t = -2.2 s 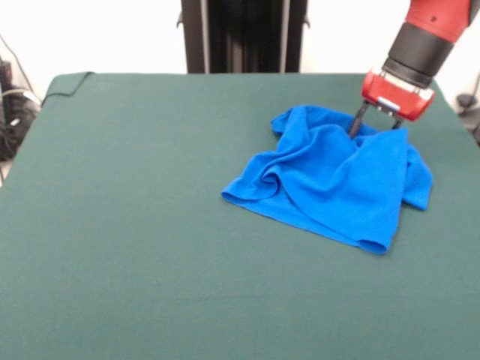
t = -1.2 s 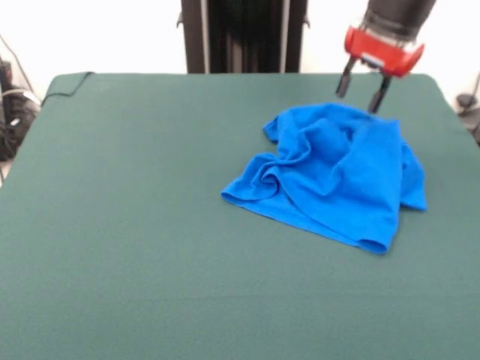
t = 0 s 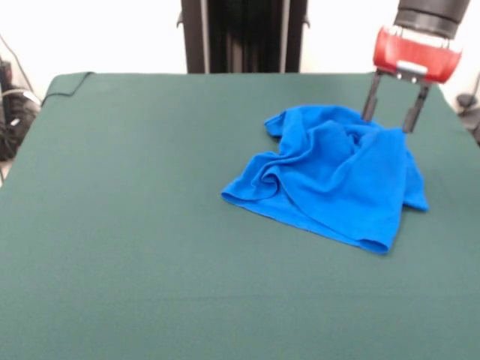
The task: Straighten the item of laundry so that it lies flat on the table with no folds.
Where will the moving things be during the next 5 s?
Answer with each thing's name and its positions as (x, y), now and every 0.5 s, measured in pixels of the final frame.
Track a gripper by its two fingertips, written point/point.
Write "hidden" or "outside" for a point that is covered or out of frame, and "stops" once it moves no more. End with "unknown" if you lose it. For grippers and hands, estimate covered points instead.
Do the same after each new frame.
blue t-shirt: (335, 177) (335, 177) (335, 177) (335, 177) (335, 178) (335, 179) (335, 179) (333, 181) (327, 184) stops
gripper: (404, 132)/(373, 123) (383, 153)/(353, 143) (341, 163)/(312, 151) (306, 182)/(278, 171) (282, 216)/(255, 207) (281, 219)/(256, 208) (284, 218)/(258, 206) (281, 221)/(257, 207) (268, 228)/(243, 214) (214, 231)/(188, 217) (128, 209)/(100, 193)

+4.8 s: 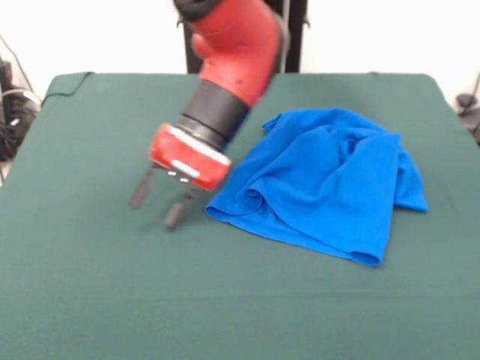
blue t-shirt: (325, 185) (325, 185) (325, 185) (325, 185) (327, 185) (328, 185) (328, 186) (326, 187) (319, 191) (301, 199) (278, 205)
gripper: (172, 225)/(145, 211) (134, 204)/(105, 189) (186, 210)/(155, 199) (212, 212)/(184, 202) (269, 204)/(242, 196) (292, 203)/(266, 196) (292, 205)/(266, 198) (291, 208)/(265, 198) (274, 221)/(248, 210) (247, 236)/(218, 226) (189, 243)/(160, 231)

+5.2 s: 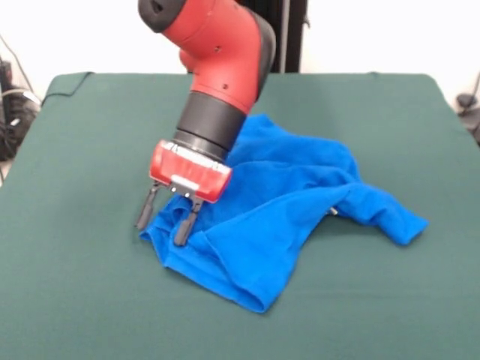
blue t-shirt: (269, 207) (250, 214) (242, 218) stops
gripper: (173, 242)/(144, 230) (141, 244)/(112, 231) (129, 240)/(98, 227) (122, 223)/(87, 206) (136, 192)/(103, 178) (139, 154)/(118, 139) (218, 151)/(194, 137) (290, 142)/(265, 130) (306, 125)/(283, 113) (282, 121)/(261, 106) (267, 143)/(249, 129)

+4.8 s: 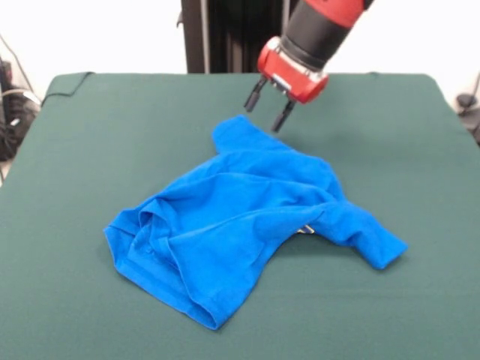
blue t-shirt: (242, 218) (242, 219) (241, 220) (236, 220) (232, 219) (228, 214) (218, 197) (208, 163) (200, 134) (197, 137) (197, 138)
gripper: (269, 128)/(250, 113) (265, 150)/(247, 136) (260, 152)/(243, 137) (236, 151)/(232, 147) (223, 149)/(223, 149) (213, 143)/(213, 143) (202, 115)/(202, 115) (194, 90)/(194, 90) (176, 44)/(176, 44) (159, 53)/(150, 32) (151, 55)/(142, 35)

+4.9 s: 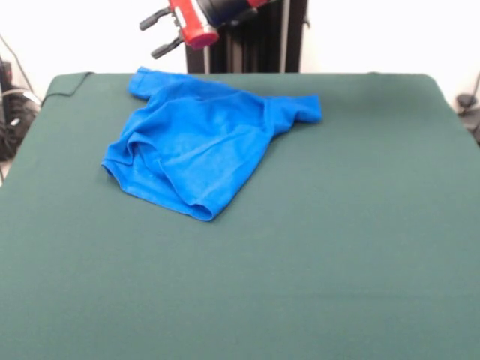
gripper: (152, 54)/(143, 33) (156, 60)/(147, 40) (166, 65)/(155, 47) (182, 71)/(168, 55) (194, 103)/(174, 89) (204, 136)/(181, 123) (222, 163)/(197, 151) (221, 173)/(199, 159) (202, 176)/(183, 160) (186, 177)/(168, 160) (177, 175)/(169, 167)

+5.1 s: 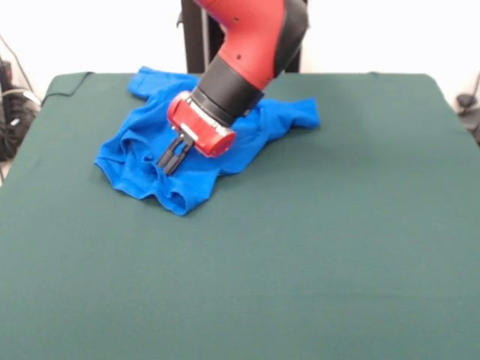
blue t-shirt: (191, 137) (192, 138) (191, 136) (189, 143) (189, 149) stops
gripper: (162, 171)/(162, 171) (161, 168)/(161, 168) (190, 138)/(190, 138) (196, 141)/(196, 141) (170, 176)/(170, 176) (196, 205)/(184, 200) (235, 215)/(206, 203) (250, 192)/(226, 175) (296, 163)/(277, 144) (277, 170)/(264, 153) (272, 168)/(261, 152)

